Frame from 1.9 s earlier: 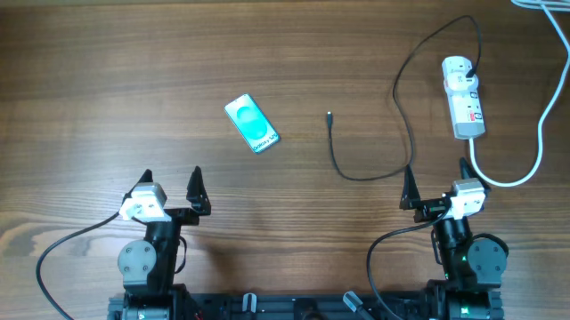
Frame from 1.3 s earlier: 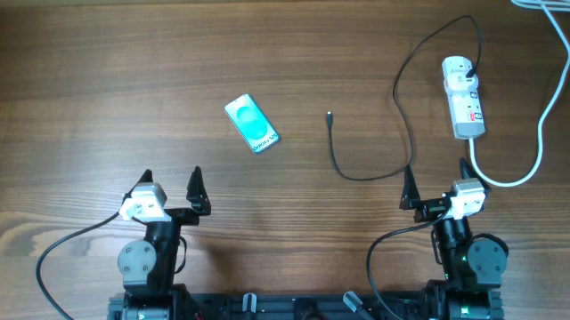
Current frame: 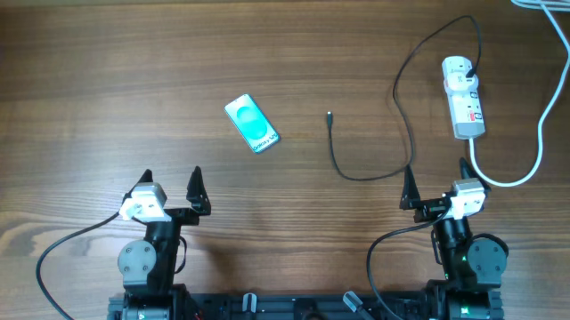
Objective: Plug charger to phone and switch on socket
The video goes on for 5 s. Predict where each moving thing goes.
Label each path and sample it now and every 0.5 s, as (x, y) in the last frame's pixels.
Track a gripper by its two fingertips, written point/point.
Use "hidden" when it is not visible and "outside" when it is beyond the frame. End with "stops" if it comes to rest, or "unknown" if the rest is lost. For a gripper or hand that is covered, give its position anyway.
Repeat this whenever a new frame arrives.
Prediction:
phone with blue screen: (252, 124) (252, 124) (252, 124) (252, 124) (252, 124) (252, 124) (252, 124) (256, 122) (259, 125) (265, 134) (267, 150)
robot's left gripper: (150, 171)/(196, 168) (150, 171)/(196, 168) (99, 155)/(154, 152) (92, 42)/(150, 17) (186, 72)/(224, 56) (232, 127)/(270, 114) (238, 127)/(266, 114) (243, 118)/(264, 108) (248, 118)/(270, 110) (255, 126)/(277, 120) (257, 146)/(280, 141)
robot's right gripper: (409, 166)/(459, 159) (409, 166)/(459, 159) (409, 166)/(459, 159) (409, 166)/(459, 159) (409, 166)/(459, 159) (409, 166)/(459, 159) (413, 164)/(464, 159) (385, 150)/(421, 135) (312, 150)/(326, 147) (282, 151)/(306, 146) (274, 155)/(290, 154)

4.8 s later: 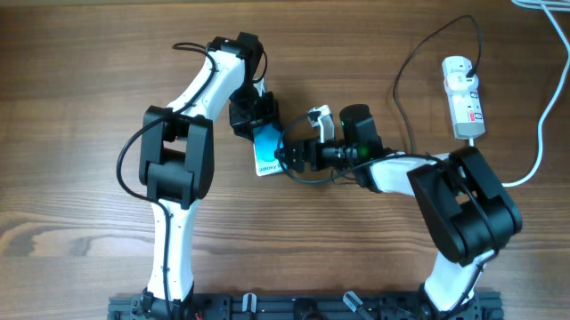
phone with blue screen: (266, 146) (269, 156) (265, 156) (266, 144) (268, 130) (270, 112) (271, 96) (270, 92) (269, 90) (266, 92) (262, 95)
robot's left gripper: (257, 136)/(280, 131) (258, 148)/(281, 143) (255, 148)/(278, 144) (251, 150)/(289, 142) (236, 101)/(271, 91) (219, 95)/(251, 89) (244, 96)/(270, 89) (255, 75)/(269, 67) (266, 83)/(278, 75) (269, 102)/(281, 95) (277, 99)/(288, 93)
robot's right gripper: (276, 155)/(296, 150) (276, 163)/(288, 165) (269, 167)/(276, 168) (269, 165)/(270, 165) (287, 132)/(286, 132) (290, 121)/(290, 121) (287, 104)/(287, 104) (275, 103)/(275, 103) (276, 111)/(276, 111) (277, 122)/(277, 123) (274, 120)/(274, 120)

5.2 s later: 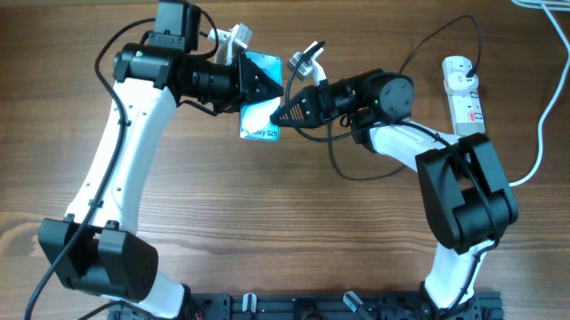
phone with blue screen: (261, 95) (238, 108) (272, 166) (289, 167) (290, 156) (290, 156) (286, 164) (271, 124) (268, 122) (258, 116) (256, 100)
robot's left gripper: (277, 94)/(281, 92) (254, 105)/(255, 104) (284, 169)/(285, 168) (313, 175)/(314, 173) (323, 167)/(323, 165) (323, 167)/(323, 165) (293, 169)/(294, 168) (267, 115)/(269, 114) (268, 117)/(269, 116) (243, 95)/(244, 94) (260, 94)/(261, 93)
robot's right gripper: (272, 121)/(271, 122) (308, 95)/(302, 105) (336, 95)/(330, 107) stops

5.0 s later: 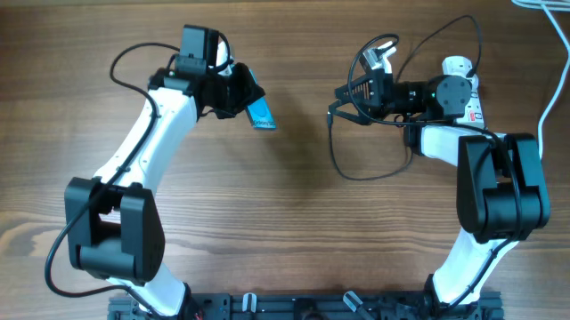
phone with blue screen: (256, 100) (243, 100) (258, 108) (266, 107) (271, 107) (269, 107) (263, 110) (263, 110) (265, 110) (267, 110) (270, 110)
robot's left gripper: (260, 94)/(261, 93) (250, 94)/(251, 93) (250, 110)/(253, 101) (223, 109)/(223, 109) (192, 125)/(212, 98) (212, 112)/(236, 89) (237, 106)/(263, 90) (236, 101)/(269, 92) (253, 112)/(279, 107) (252, 116)/(283, 109) (257, 123)/(279, 118)
robot's right gripper: (336, 94)/(330, 109) (336, 94)/(330, 109) (335, 89)/(329, 103) (291, 125)/(302, 147) (273, 75)/(302, 65) (262, 124)/(289, 110) (264, 147)/(292, 142) (288, 107)/(322, 102) (287, 108)/(321, 103) (313, 64)/(349, 67) (333, 79)/(370, 86)

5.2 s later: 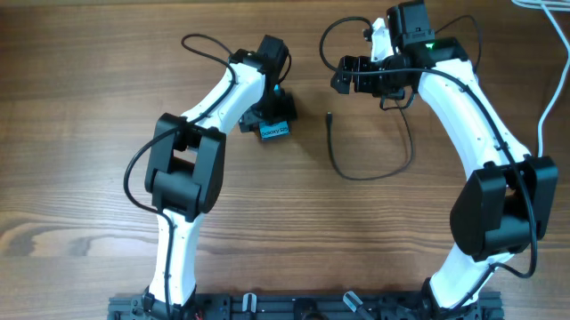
phone with blue screen: (272, 110) (270, 115) (273, 143) (272, 143) (273, 145) (276, 136) (280, 119) (288, 101) (283, 91) (266, 89) (253, 92)
robot's left gripper: (255, 128)/(287, 121) (259, 117)/(280, 113) (258, 146)/(290, 140) (262, 139)/(284, 136) (265, 141)/(287, 136) (263, 142)/(286, 137) (255, 138)/(290, 126) (245, 74)/(278, 72) (235, 84)/(269, 64) (255, 81)/(268, 69) (264, 84)/(268, 74)
robot's right gripper: (333, 83)/(371, 88) (334, 87)/(371, 92) (336, 102)/(373, 106) (315, 144)/(343, 147) (259, 159)/(286, 158) (275, 151)/(277, 152) (273, 145)/(274, 145) (298, 108)/(298, 108) (292, 87)/(292, 88) (282, 87)/(282, 87) (256, 92)/(256, 93)

